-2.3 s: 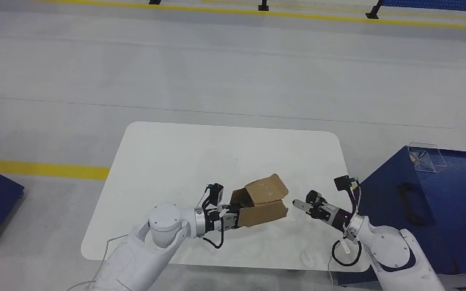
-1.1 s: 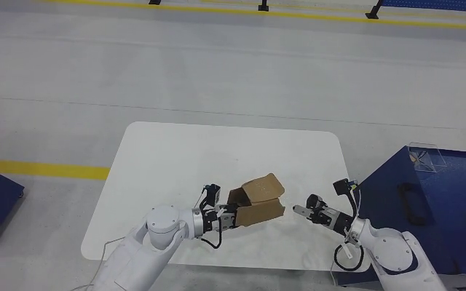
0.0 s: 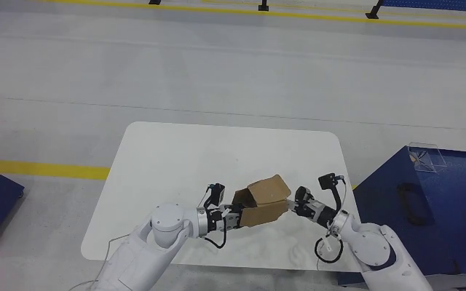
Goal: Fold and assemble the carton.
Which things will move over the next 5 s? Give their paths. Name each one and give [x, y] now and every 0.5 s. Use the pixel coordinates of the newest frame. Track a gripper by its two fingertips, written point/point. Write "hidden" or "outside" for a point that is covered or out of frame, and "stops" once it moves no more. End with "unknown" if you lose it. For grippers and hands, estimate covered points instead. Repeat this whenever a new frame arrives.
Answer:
brown cardboard carton: [261, 202] [261, 204] [260, 206] [260, 208] [262, 209] [264, 210] [265, 211] stops
robot's left gripper: [261, 212]/[261, 212] [261, 214]/[261, 214] [259, 215]/[259, 215] [260, 217]/[260, 217] [261, 219]/[261, 218] [265, 221]/[265, 221] [265, 221]/[265, 221] stops
robot's right gripper: [279, 200]/[296, 192] [271, 186]/[300, 178] [263, 200]/[293, 188] [280, 195]/[307, 188] [274, 221]/[294, 213] [280, 215]/[291, 211] [282, 210]/[292, 205] [280, 212]/[291, 206] [281, 210]/[292, 204] [277, 210]/[290, 204] [278, 214]/[291, 208]

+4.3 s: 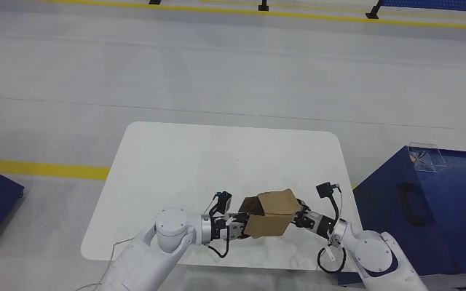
brown cardboard carton: [269, 214] [267, 213] [267, 213] [264, 207] [264, 204] [257, 204] [245, 213] [242, 219] stops
robot's left gripper: [267, 224]/[267, 223] [266, 223]/[266, 223] [267, 224]/[267, 224] [264, 217]/[264, 216] [265, 215]/[265, 214] [276, 218]/[276, 217] [249, 228]/[249, 228] [262, 237]/[251, 216] [270, 233]/[253, 187] [270, 236]/[257, 189] [202, 255]/[218, 216]
robot's right gripper: [278, 212]/[290, 205] [286, 210]/[298, 205] [285, 209]/[295, 204] [349, 178]/[356, 177] [350, 179]/[357, 177] [350, 179]/[357, 177] [350, 179]/[357, 177] [350, 179]/[357, 177] [350, 179]/[357, 177] [343, 179]/[351, 178] [267, 207]/[302, 193]

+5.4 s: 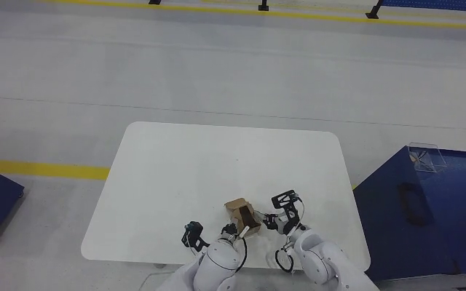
brown cardboard carton: [243, 219] [242, 218] [239, 215] [235, 211] [231, 206] [229, 203] [229, 203] [229, 203] [229, 203] [229, 202] [227, 199]
robot's left gripper: [218, 254]/[236, 216] [222, 250]/[241, 213] [221, 249]/[239, 211] [224, 237]/[230, 197] [223, 239]/[228, 199] [230, 241]/[236, 201] [222, 223]/[219, 192] [222, 220]/[219, 191] [213, 221]/[194, 199] [216, 213]/[198, 191] [207, 204]/[187, 186]
robot's right gripper: [252, 213]/[285, 200] [251, 211]/[284, 199] [251, 209]/[283, 196] [256, 226]/[286, 205] [248, 208]/[280, 192] [248, 194]/[281, 187] [265, 177]/[298, 176] [270, 176]/[302, 176] [240, 182]/[277, 174] [229, 187]/[264, 175] [228, 190]/[263, 177]

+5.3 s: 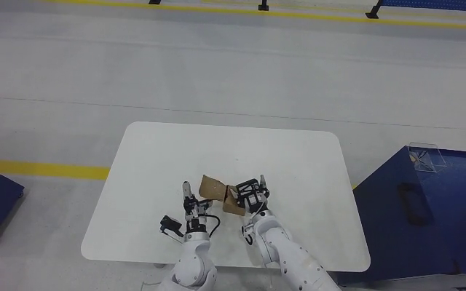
brown cardboard carton: [226, 197] [235, 197] [236, 198] [237, 199] [243, 210] [245, 212] [250, 210] stops
robot's left gripper: [205, 197]/[185, 182] [219, 191]/[202, 175] [217, 187]/[200, 168] [215, 191]/[201, 165] [225, 207]/[212, 180] [222, 209]/[201, 187] [240, 205]/[226, 181] [240, 204]/[227, 181] [229, 223]/[243, 194] [223, 226]/[245, 201] [227, 229]/[248, 204]
robot's right gripper: [229, 190]/[263, 177] [236, 187]/[272, 175] [255, 184]/[289, 177] [245, 187]/[278, 177] [250, 184]/[283, 175] [251, 184]/[285, 176] [259, 180]/[293, 176] [259, 180]/[293, 176] [277, 173]/[313, 174] [269, 180]/[304, 174] [259, 192]/[289, 178]

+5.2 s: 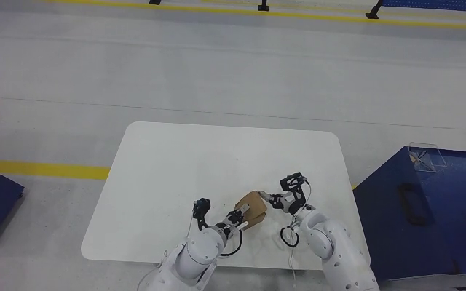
robot's left gripper: [228, 227]/[248, 203] [236, 220]/[249, 203] [240, 218]/[251, 203] stops
robot's right gripper: [258, 193]/[288, 179] [261, 190]/[291, 178] [260, 192]/[292, 179] [254, 196]/[285, 182] [253, 194]/[283, 181] [252, 196]/[283, 182] [258, 193]/[288, 181] [254, 199]/[281, 185] [251, 199]/[277, 184] stops

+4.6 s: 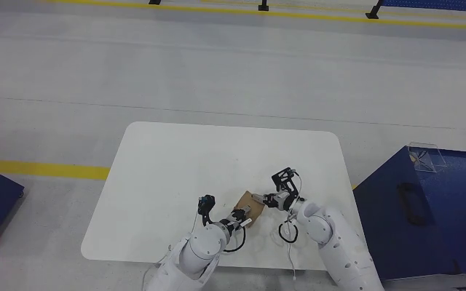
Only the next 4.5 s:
robot's left gripper: [239, 218]/[250, 205] [232, 214]/[252, 198] [217, 207]/[252, 200] [225, 198]/[260, 220] [236, 201]/[259, 216] [242, 207]/[257, 209] [225, 212]/[246, 202] [227, 196]/[256, 206] [250, 211]/[251, 211] [250, 207]/[250, 207]
robot's right gripper: [251, 197]/[277, 182] [252, 195]/[278, 181] [257, 192]/[283, 180] [267, 184]/[293, 178] stops

